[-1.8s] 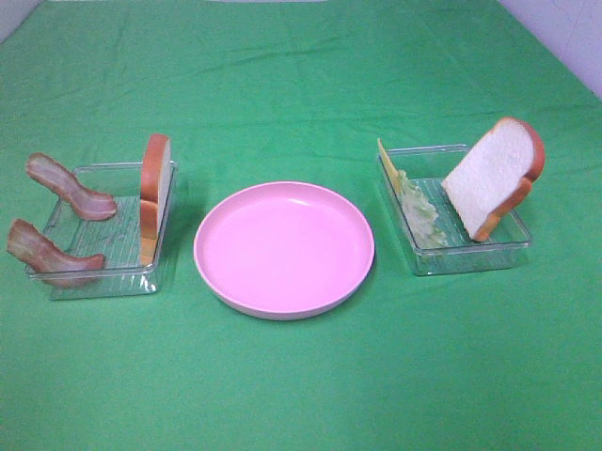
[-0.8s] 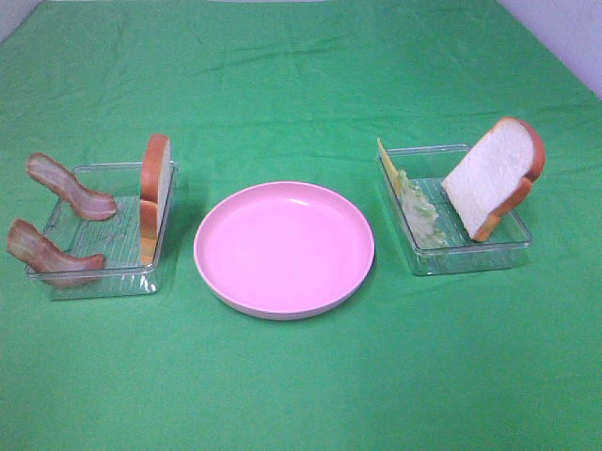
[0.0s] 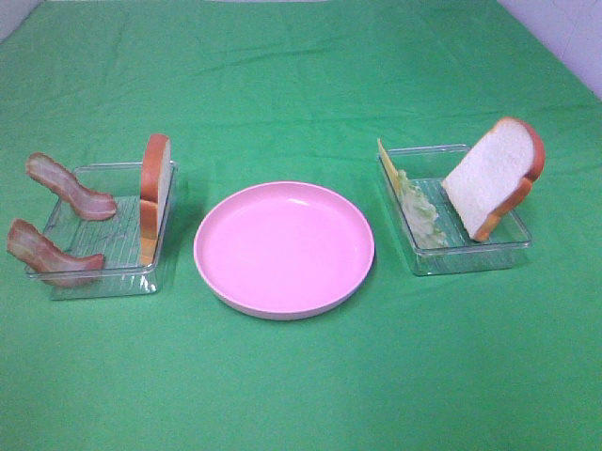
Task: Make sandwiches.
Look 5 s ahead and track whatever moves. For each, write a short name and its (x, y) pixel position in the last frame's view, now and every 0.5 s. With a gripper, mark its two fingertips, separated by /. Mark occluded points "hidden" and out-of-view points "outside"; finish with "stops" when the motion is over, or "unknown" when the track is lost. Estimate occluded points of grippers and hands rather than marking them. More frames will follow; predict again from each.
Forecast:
white bread slice: (155, 196) (155, 196) (155, 196) (155, 196) (155, 196) (155, 196) (155, 196) (151, 198) (129, 169) (156, 133) (220, 168)
left gripper: outside outside outside outside outside (59, 163)/(137, 163) (103, 182)/(172, 186) (125, 189)/(163, 192) (108, 155)/(133, 158) (121, 117)/(148, 115) (179, 154)/(203, 145)

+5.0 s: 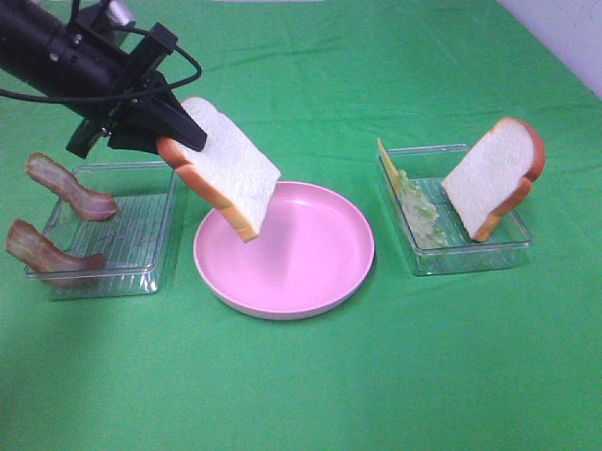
white bread slice: (220, 168) (255, 192) (290, 216) (293, 225) (289, 234) (282, 235) (276, 245) stops
left gripper: (179, 154)/(203, 145) (218, 180)/(241, 171) (258, 206)/(278, 197) (263, 214)/(285, 200) (256, 222)/(290, 199) (243, 209)/(281, 200) (191, 185)/(240, 193) (105, 112)/(168, 130) (21, 67)/(51, 81) outside outside

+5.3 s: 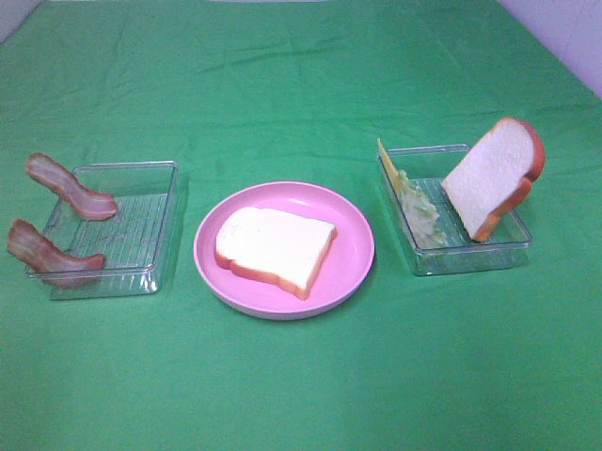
green lettuce leaf: (420, 213) (420, 213) (420, 213) (420, 213) (420, 213) (420, 213) (421, 212) (435, 195) (445, 123) (317, 117) (257, 149)
right gripper: outside outside outside (516, 98)/(582, 111) (438, 147)/(501, 152) (403, 186)/(458, 188) (402, 205)/(436, 205) (427, 186)/(434, 184) (438, 107)/(445, 106) (312, 100)/(320, 100) (255, 131)/(263, 130)

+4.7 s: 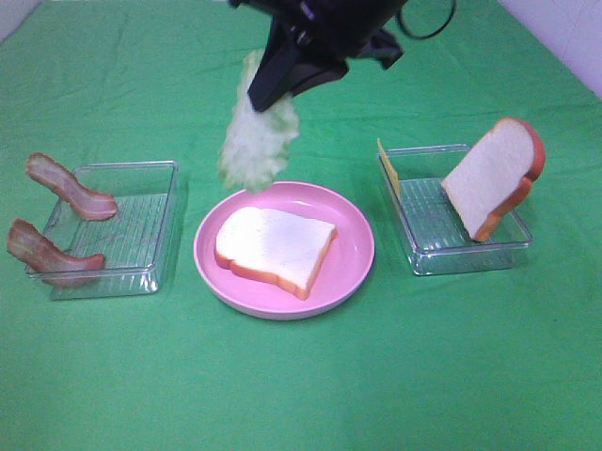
green lettuce leaf: (259, 124) (257, 161) (254, 198) (234, 216) (230, 232) (257, 243) (269, 244) stops
right gripper: (254, 107)/(262, 107) (256, 143)/(263, 142) (258, 178)/(265, 176) (237, 196)/(244, 195) (243, 219)/(250, 218) (266, 228)/(295, 222) (265, 195)/(316, 194) (321, 128)/(380, 115) (405, 78)/(473, 56) (503, 199)/(600, 179) outside

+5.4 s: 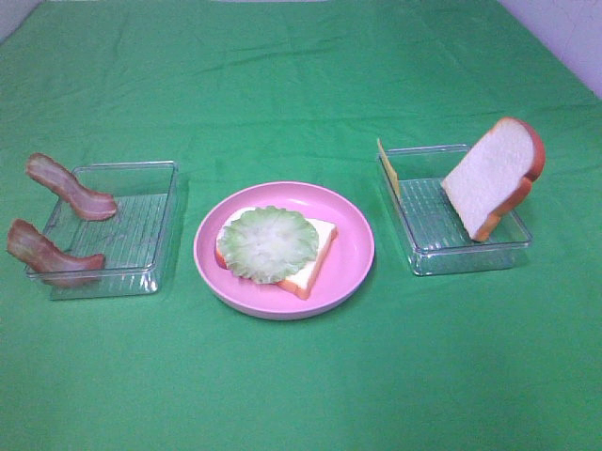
bacon strip: (53, 256) (53, 256) (53, 256) (53, 256) (53, 256) (53, 256) (53, 256) (53, 257) (58, 249) (83, 214) (184, 143)
left gripper: outside outside outside outside (0, 217)/(12, 218) (0, 230)/(43, 229) (1, 238)/(48, 237) (10, 240)/(42, 241) (24, 226)/(35, 229) (49, 187)/(60, 188) (156, 123)/(165, 116)

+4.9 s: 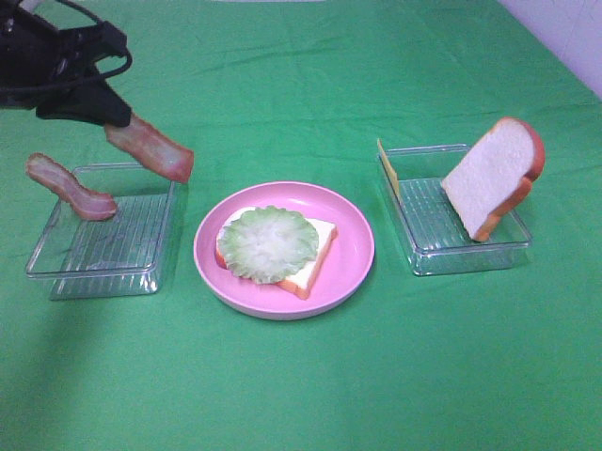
bacon strip: (149, 147) (281, 132) (280, 212) (301, 205) (338, 212) (307, 223) (292, 224) (280, 233) (277, 240) stops
left gripper: (119, 125)/(129, 119) (258, 116)/(265, 106) (279, 201)/(286, 193) (302, 196)/(308, 187) (327, 198)/(333, 188) (285, 208)/(292, 199) (261, 212)/(269, 204) (235, 211)/(253, 203) (182, 160)/(239, 145) (77, 141)/(128, 133) (0, 127)/(47, 125)

